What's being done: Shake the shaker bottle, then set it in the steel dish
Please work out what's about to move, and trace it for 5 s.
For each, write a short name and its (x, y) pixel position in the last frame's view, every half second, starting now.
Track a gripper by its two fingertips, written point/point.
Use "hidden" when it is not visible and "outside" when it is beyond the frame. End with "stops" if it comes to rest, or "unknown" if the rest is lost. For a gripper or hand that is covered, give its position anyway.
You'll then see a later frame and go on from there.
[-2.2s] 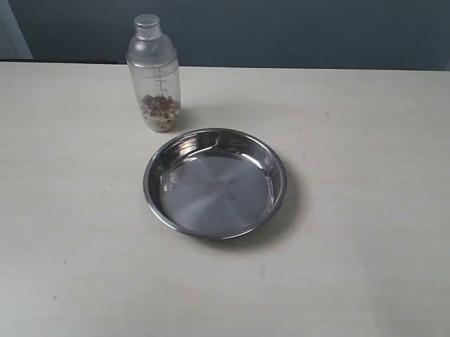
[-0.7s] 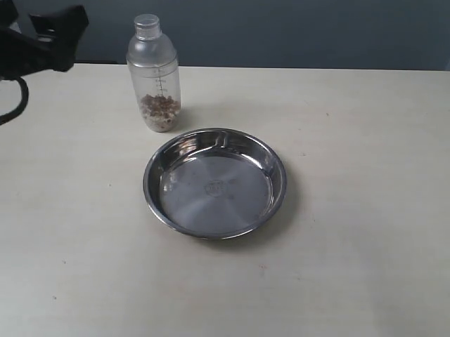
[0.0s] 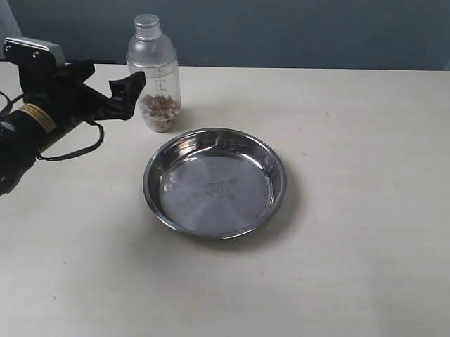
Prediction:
clear plastic shaker bottle: (155, 76) (155, 76) (155, 76) (155, 76) (153, 74) (153, 73) (160, 75) (161, 75) (130, 61) (100, 48) (61, 23)
robot's left gripper: (97, 64)/(146, 75) (107, 72)/(156, 85) (128, 82)/(172, 96) (136, 79)/(178, 92) (138, 68)/(180, 83) (144, 81)/(184, 95) (148, 79)/(184, 92) (168, 86)/(197, 100) (158, 55)/(190, 70) (105, 56)/(139, 68) (78, 72)/(122, 104)

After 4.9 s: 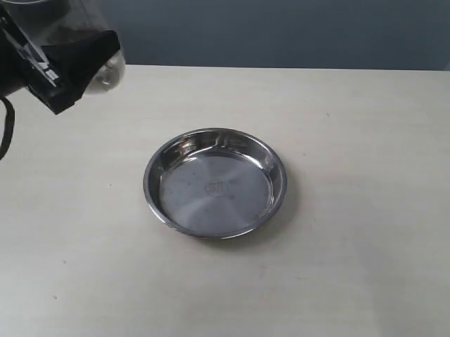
clear plastic shaker bottle: (60, 15) (56, 39) (58, 45) (101, 44) (146, 43) (179, 41) (182, 53) (183, 82) (191, 79) (199, 77) (211, 74)
robot's left gripper: outside/(117, 33) (54, 31)/(108, 65) (36, 111)/(90, 128) (91, 32)/(133, 63) (155, 36)/(196, 72) (191, 68)/(226, 112) (201, 82)/(232, 129) (201, 14)/(243, 66) (210, 65)/(247, 116) (211, 114)/(244, 160) (222, 89)/(256, 135)

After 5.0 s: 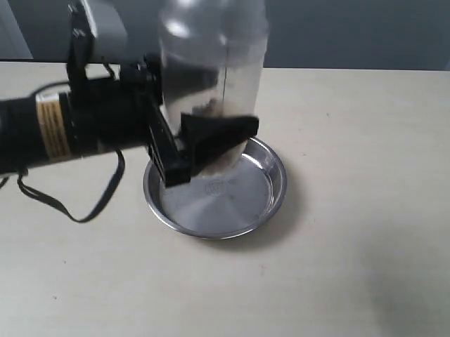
clear plastic shaker bottle: (212, 74) (205, 46) (210, 100) (203, 85) (197, 89) (184, 80) (142, 79) (171, 90) (181, 83) (167, 77) (172, 35)
robot's left gripper: (225, 69)/(260, 117) (223, 34)/(265, 84) (215, 91)/(252, 139) (207, 86)/(246, 128) (170, 100)/(218, 133) (177, 84)/(228, 107) (141, 89)/(193, 99) (168, 95)/(217, 124) (165, 93)/(216, 110) (169, 92)/(219, 110) (179, 8)/(235, 44)

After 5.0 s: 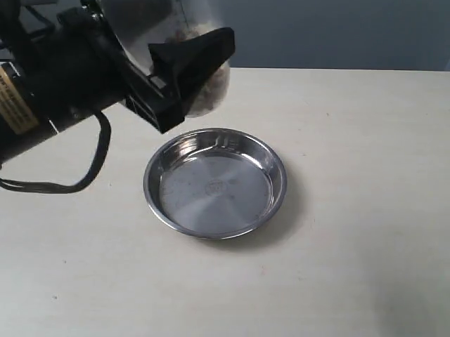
clear plastic shaker bottle: (172, 35) (177, 76) (181, 95) (195, 102) (212, 119) (213, 120) (218, 108) (219, 69) (215, 72) (219, 108) (218, 136)
robot's left gripper: (179, 8)/(235, 44) (187, 78)/(235, 105) (184, 101)/(230, 133) (194, 115)/(237, 135) (209, 129)/(248, 148) (209, 129)/(248, 148) (211, 125)/(250, 147) (215, 70)/(260, 99) (213, 83)/(256, 110) (218, 118)/(257, 147) (218, 140)/(255, 167)

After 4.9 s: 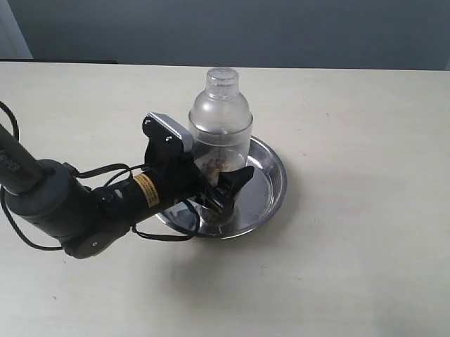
clear plastic shaker bottle: (220, 139) (212, 125) (210, 124) (218, 139) (217, 138) (218, 138) (219, 139) (225, 146) (219, 148) (214, 148) (210, 147)
robot's left gripper: (217, 143)/(254, 169) (208, 130)/(247, 151) (206, 131)/(245, 150) (214, 145)/(251, 167) (213, 143)/(250, 165) (213, 143)/(250, 165) (216, 145)/(253, 168) (220, 146)/(255, 176) (215, 147)/(251, 175) (207, 148)/(244, 176) (202, 148)/(242, 176)

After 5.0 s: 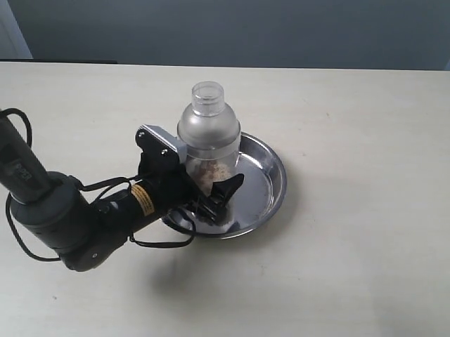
robot's left gripper: (202, 148)/(242, 176) (204, 151)/(245, 182) (195, 143)/(238, 175) (175, 136)/(222, 174) (108, 97)/(158, 131) (44, 65)/(48, 68) (45, 91)/(46, 91) (41, 118)/(41, 118) (26, 107)/(26, 108) outside outside

